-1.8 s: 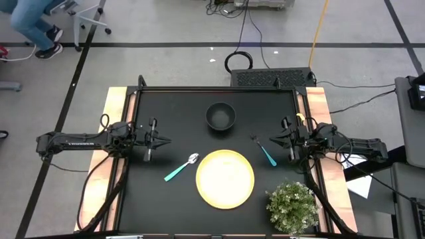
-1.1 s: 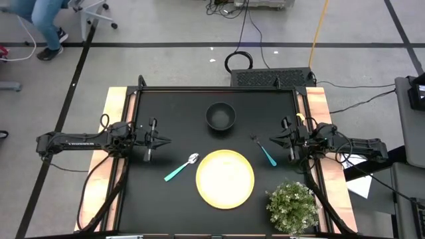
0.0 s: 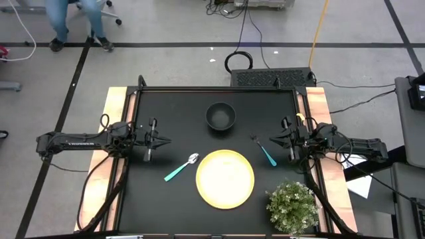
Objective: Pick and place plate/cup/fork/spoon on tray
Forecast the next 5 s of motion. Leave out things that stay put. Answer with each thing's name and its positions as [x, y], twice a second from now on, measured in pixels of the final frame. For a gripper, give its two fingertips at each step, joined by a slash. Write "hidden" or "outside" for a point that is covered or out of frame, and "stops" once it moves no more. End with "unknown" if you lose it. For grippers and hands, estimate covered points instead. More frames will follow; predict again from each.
left gripper: [171, 140]/[171, 141] [171, 140]/[171, 141] [171, 140]/[171, 141] [171, 139]/[171, 141] [170, 123]/[170, 124] [181, 115]/[181, 116] [194, 109]/[194, 110] [203, 109]/[203, 110] [207, 111]/[206, 113] [212, 114]/[212, 117] [217, 118]/[216, 123]

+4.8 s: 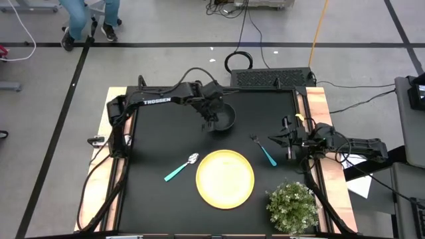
left gripper: [216, 116]/[216, 121] [218, 119]/[217, 126] [219, 121]/[218, 129] stops

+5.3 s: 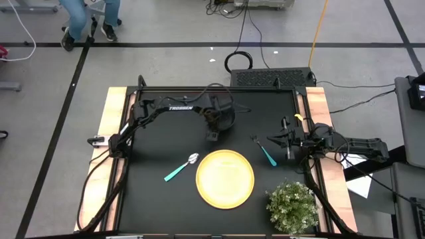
black bowl: [220, 116] [220, 116] [221, 116] [222, 116] [222, 116] [223, 116] [224, 116] [224, 116] [223, 114] [225, 117] [227, 128]
left gripper: [216, 119]/[216, 131] [217, 121]/[216, 131] [216, 123]/[216, 129] [218, 125]/[217, 127] [218, 125]/[217, 127] [218, 125]/[217, 127] [218, 126]/[218, 128] [218, 125]/[218, 127] [218, 123]/[217, 125] [219, 127]/[218, 129] [219, 138]/[218, 140]

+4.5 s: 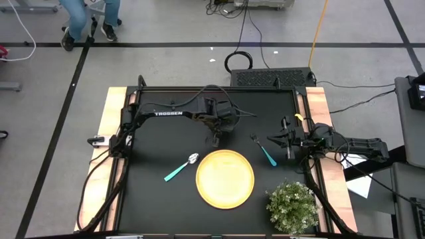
black bowl: [225, 117] [227, 128] [229, 139] [229, 141] [228, 143] [228, 153] [229, 162] [230, 163] [231, 164] [229, 167] [227, 169]
left gripper: [219, 127]/[218, 129] [219, 138]/[218, 140] [220, 149]/[218, 151] [220, 150]/[218, 152] [219, 153]/[218, 155] [217, 162]/[216, 164] [218, 170]/[216, 172] [218, 171]/[217, 173] [220, 172]/[218, 174] [218, 176]/[217, 178] [216, 177]/[215, 179]

